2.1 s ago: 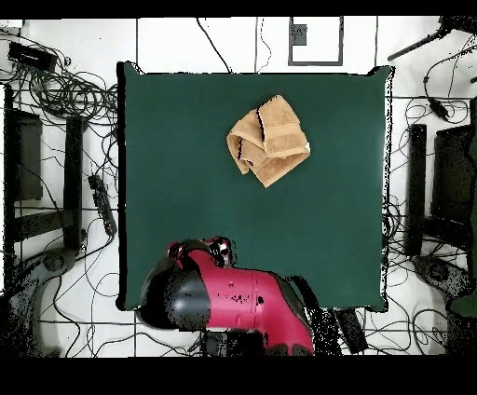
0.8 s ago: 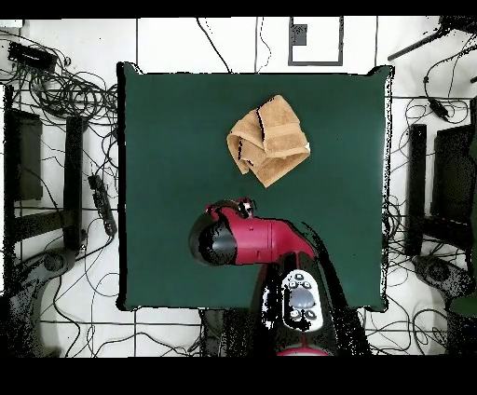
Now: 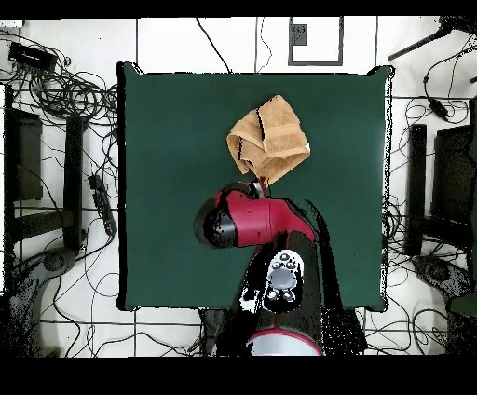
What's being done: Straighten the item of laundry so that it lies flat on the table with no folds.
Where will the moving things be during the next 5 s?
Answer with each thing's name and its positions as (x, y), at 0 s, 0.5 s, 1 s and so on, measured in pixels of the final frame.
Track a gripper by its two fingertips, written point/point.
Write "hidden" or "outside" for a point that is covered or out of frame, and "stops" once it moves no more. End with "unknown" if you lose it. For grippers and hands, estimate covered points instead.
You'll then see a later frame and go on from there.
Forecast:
gripper: (247, 185)/(261, 181) (252, 161)/(266, 155) (255, 137)/(268, 131) (260, 133)/(272, 127) (269, 137)/(282, 131) (272, 139)/(284, 133) (276, 136)/(289, 131) (273, 132)/(287, 127) (266, 132)/(279, 127) (267, 132)/(280, 127) (269, 130)/(281, 124)

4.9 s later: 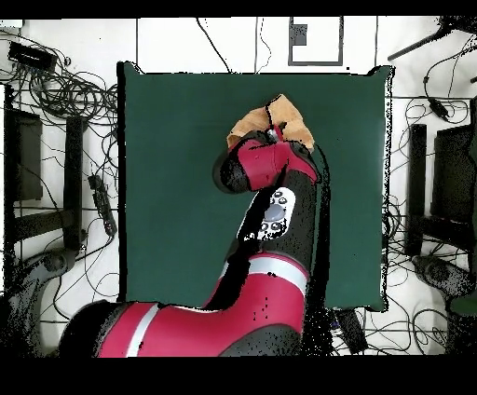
gripper: (269, 130)/(281, 124) (270, 133)/(282, 126) (271, 130)/(283, 124) (284, 115)/(298, 110) (292, 108)/(304, 104) (294, 116)/(294, 116) (284, 120)/(284, 120) (278, 121)/(278, 121) (274, 131)/(274, 131) (271, 130)/(275, 130) (249, 132)/(264, 129)

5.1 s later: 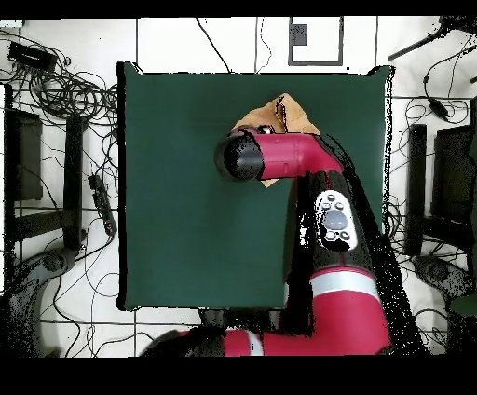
gripper: (246, 133)/(261, 130) (240, 131)/(254, 125) (253, 116)/(266, 109) (265, 106)/(279, 98) (269, 107)/(283, 99) (286, 118)/(300, 111) (292, 123)/(306, 117) (301, 122)/(316, 116) (301, 118)/(316, 113) (285, 118)/(299, 113) (262, 120)/(276, 113)

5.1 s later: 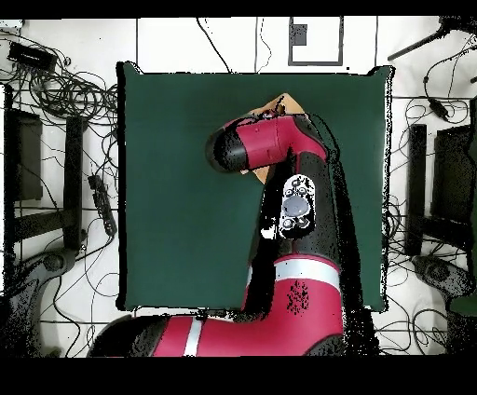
gripper: (262, 120)/(275, 113) (263, 123)/(276, 117) (269, 124)/(283, 118) (279, 126)/(292, 120) (279, 132)/(292, 126) (280, 136)/(292, 130) (280, 136)/(293, 130) (288, 137)/(301, 132) (300, 138)/(306, 135) (303, 136)/(303, 136) (304, 135)/(304, 135)

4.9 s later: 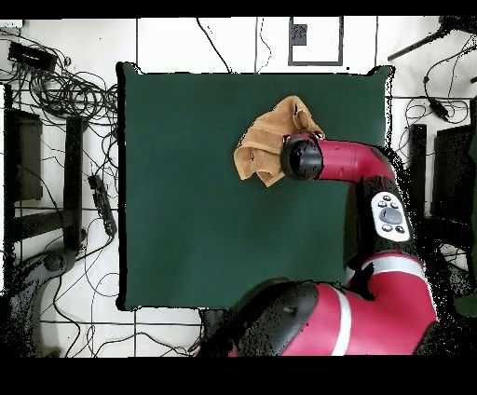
tan towel: (279, 142) (275, 143) (268, 147) (261, 151) (254, 155) (247, 158) (240, 162) (232, 164) (225, 165) (221, 166) (218, 168)
gripper: (304, 135)/(304, 135) (295, 142)/(295, 142) (282, 149)/(282, 149) (273, 156)/(273, 156) (267, 160)/(267, 160) (258, 164)/(258, 164) (249, 173)/(249, 173) (239, 175)/(239, 175) (232, 177)/(232, 177) (223, 179)/(223, 179) (222, 181)/(222, 181)

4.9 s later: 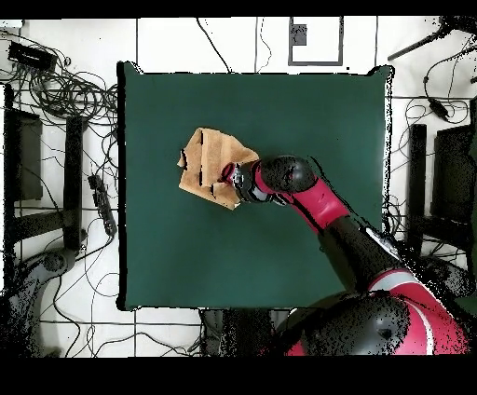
tan towel: (218, 168) (218, 170) (218, 171) (218, 172) (218, 172) (219, 174) (220, 175) (224, 176) stops
gripper: (222, 181)/(222, 181) (228, 186)/(228, 186) (231, 187)/(231, 187) (233, 188)/(233, 188) (236, 188)/(236, 188) (238, 189)/(238, 189) (243, 189)/(243, 189) (244, 185)/(255, 189) (254, 188)/(254, 188) (254, 187)/(254, 187) (247, 184)/(256, 187)

